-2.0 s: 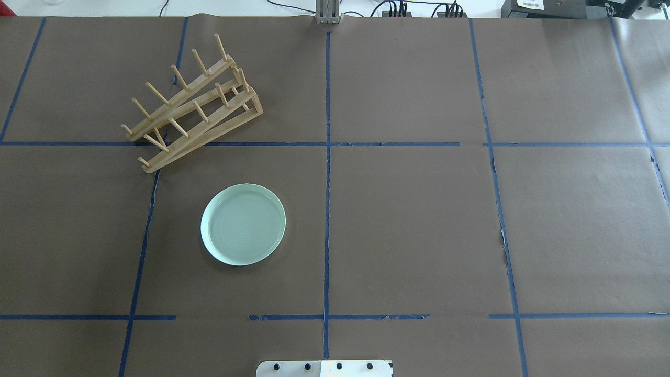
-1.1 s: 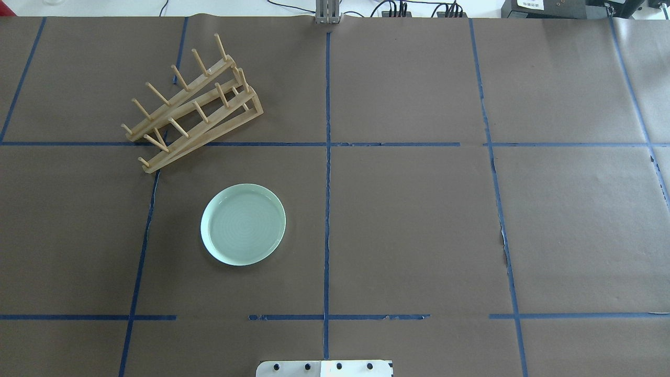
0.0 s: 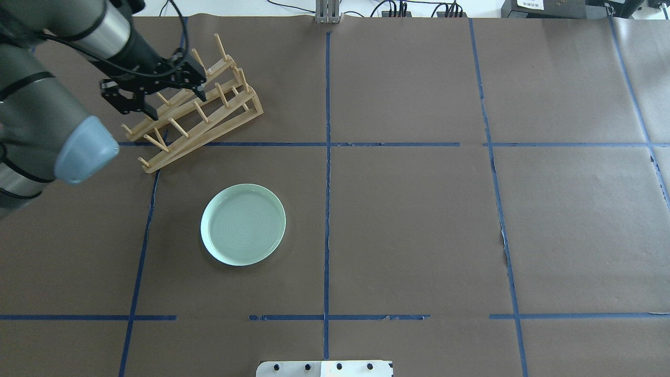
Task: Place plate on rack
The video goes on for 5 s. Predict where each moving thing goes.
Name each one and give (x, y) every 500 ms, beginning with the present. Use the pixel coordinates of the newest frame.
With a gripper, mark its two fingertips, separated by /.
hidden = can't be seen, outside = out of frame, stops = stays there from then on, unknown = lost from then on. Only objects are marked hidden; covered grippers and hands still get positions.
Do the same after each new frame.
pale green plate: (243, 224) (243, 224) (243, 224) (243, 224) (242, 224) (244, 222) (253, 183) (248, 102) (231, 45) (210, 20) (197, 12)
robot's left gripper: (162, 117)/(206, 101) (245, 153)/(285, 139) (264, 196)/(299, 186) (268, 210)/(291, 204) (275, 211)/(282, 209) (281, 210)/(282, 210) (288, 162)/(289, 162) (273, 49)/(274, 48) outside outside outside

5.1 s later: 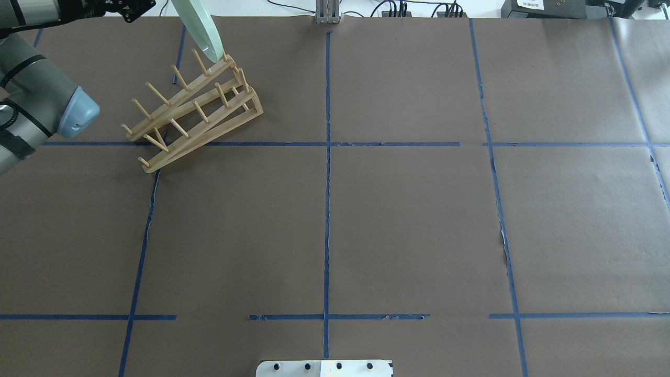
pale green plate: (195, 14) (201, 22) (210, 38) (216, 55) (219, 59) stops
robot's left gripper: outside outside (202, 9)/(202, 9) (210, 32)/(211, 31) (205, 44)/(212, 21) (182, 66)/(203, 36) (82, 86)/(117, 76) outside outside outside outside

